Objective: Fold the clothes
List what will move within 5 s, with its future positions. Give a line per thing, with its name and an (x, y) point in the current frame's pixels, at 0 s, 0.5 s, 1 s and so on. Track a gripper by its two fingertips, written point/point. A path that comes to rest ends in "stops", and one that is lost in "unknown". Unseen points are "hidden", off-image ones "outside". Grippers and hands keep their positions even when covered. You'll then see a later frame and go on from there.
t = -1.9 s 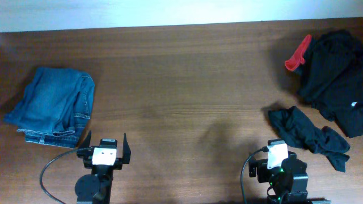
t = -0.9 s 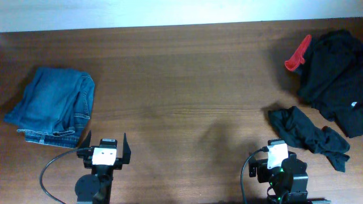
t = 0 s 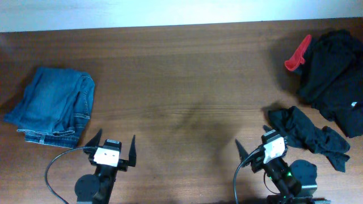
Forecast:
black T-shirt with white logo: (335, 84) (335, 84) (335, 84) (335, 84) (335, 84) (335, 84) (331, 81) (314, 74) (265, 71) (271, 83) (211, 94)
robot's left gripper: (102, 131)/(133, 137) (100, 118)/(134, 126) (107, 75)/(139, 81) (111, 78)/(142, 83) (110, 81)/(141, 85) (110, 80)/(141, 84) (110, 80)/(141, 84) (110, 80)/(141, 84) (110, 82)/(141, 86) (110, 82)/(140, 86) (106, 81)/(137, 85)
robot's right gripper: (236, 141)/(262, 127) (235, 137)/(259, 122) (239, 113)/(264, 106) (273, 84)/(304, 96) (326, 93)/(348, 116) (323, 86)/(336, 105) (354, 74)/(355, 74) (325, 40)/(325, 41) (276, 46)/(277, 46) (285, 42)/(286, 43) (183, 74)/(197, 71)

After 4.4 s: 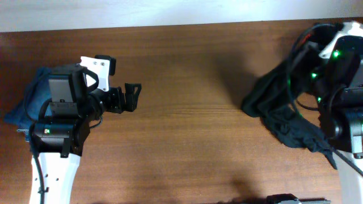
black T-shirt with white logo: (286, 80) (211, 93) (210, 97) (209, 99) (208, 99) (166, 94) (172, 71) (163, 69) (166, 61) (150, 52) (139, 54)
robot's left gripper: (110, 82)/(141, 86) (106, 81)/(137, 85) (110, 80)/(140, 84) (153, 80)/(175, 87) (164, 92)/(165, 93) (134, 61)/(135, 62) (157, 27)/(158, 27) (149, 22)/(149, 22) (154, 1)/(155, 1) outside outside
robot's right gripper: (306, 45)/(307, 46) (188, 71)/(198, 70) (213, 67)/(234, 67) (231, 75)/(253, 77) (233, 77)/(255, 80) (232, 78)/(255, 80) (237, 83)/(261, 85) (253, 81)/(277, 86) (214, 92)/(233, 86) (173, 107)/(187, 93) (130, 125)/(142, 105)

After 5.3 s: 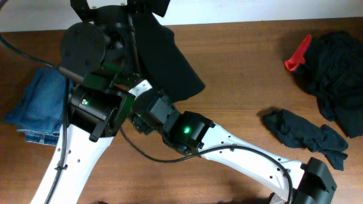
black T-shirt with white logo: (156, 60) (136, 54) (145, 60) (152, 63) (159, 67) (178, 63) (191, 65) (190, 80) (182, 85) (174, 90) (171, 92)
robot's left gripper: outside outside outside outside outside outside (132, 24)/(133, 24) (113, 24)/(115, 24) (93, 40)/(120, 42) (96, 76)/(121, 76) (103, 99)/(125, 98)
robot's right gripper: (131, 113)/(149, 98) (132, 92)/(156, 83) (110, 112)/(137, 98) (171, 85)/(171, 85) (217, 83)/(217, 83) (271, 48)/(271, 48) (273, 56)/(274, 56) (268, 51)/(268, 51) (244, 67)/(267, 65) (211, 104)/(229, 103) (179, 133)/(195, 134)

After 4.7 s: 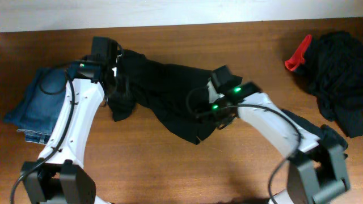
black T-shirt with white logo: (171, 92) (171, 92) (171, 92) (172, 91) (174, 90) (176, 90) (178, 88) (172, 94) (169, 99) (171, 99) (167, 114)
robot's left gripper: (99, 90)/(122, 89) (103, 99)/(126, 98) (103, 97)/(126, 96) (103, 98)/(126, 97) (111, 115)/(132, 113) (119, 117)/(133, 116) (125, 121)/(125, 121) (104, 79)/(104, 79) (71, 64)/(71, 64) (81, 56)/(81, 56) (53, 101)/(53, 101)
robot's right gripper: (194, 120)/(211, 120) (182, 136)/(197, 137) (186, 138)/(194, 139) (207, 134)/(207, 134) (235, 111)/(235, 111) (252, 107)/(252, 107) (256, 103)/(256, 103) (267, 89)/(267, 89) (290, 75)/(290, 75) (294, 70)/(294, 70) (306, 85)/(306, 85)

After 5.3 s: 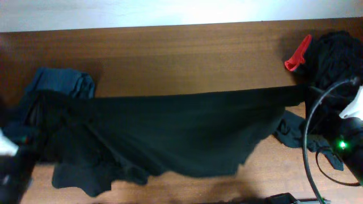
black T-shirt with white logo: (159, 136) (175, 115) (175, 101) (175, 101) (175, 101) (175, 101) (175, 101) (184, 111) (189, 114) stops
robot's left gripper: (52, 97)/(52, 97) (106, 40)/(106, 40) (100, 29)/(125, 30) (126, 81)/(126, 81) (128, 122)/(136, 123) (138, 141)/(138, 141) (138, 144)/(138, 144) (135, 161)/(135, 161) (134, 154)/(134, 154) (137, 97)/(143, 97) (142, 73)/(148, 73)
robot's right gripper: (305, 88)/(305, 88) (266, 65)/(266, 65) (262, 50)/(280, 53) (225, 101)/(236, 101) (222, 131)/(242, 128) (221, 145)/(240, 145) (228, 150)/(233, 151) (269, 154)/(269, 154) (268, 151)/(279, 156) (253, 113)/(273, 120) (226, 110)/(245, 111)

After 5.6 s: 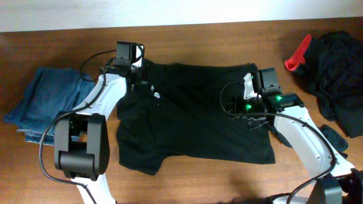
robot's left gripper: (134, 69)/(145, 70) (131, 72)/(144, 75) (139, 75)/(150, 73) (146, 69)/(147, 68) (146, 35)/(146, 35) (131, 58)/(152, 57) (141, 92)/(148, 92) (150, 103)/(150, 103) (150, 108)/(150, 108) (146, 107)/(148, 107) (139, 104)/(139, 104)
robot's right gripper: (226, 109)/(244, 110) (226, 109)/(243, 110) (226, 109)/(243, 110) (226, 109)/(243, 110) (226, 109)/(244, 110) (234, 97)/(251, 98) (245, 73)/(251, 75) (240, 74)/(242, 75) (265, 70)/(266, 70) (256, 64)/(270, 67) (244, 86)/(260, 89)

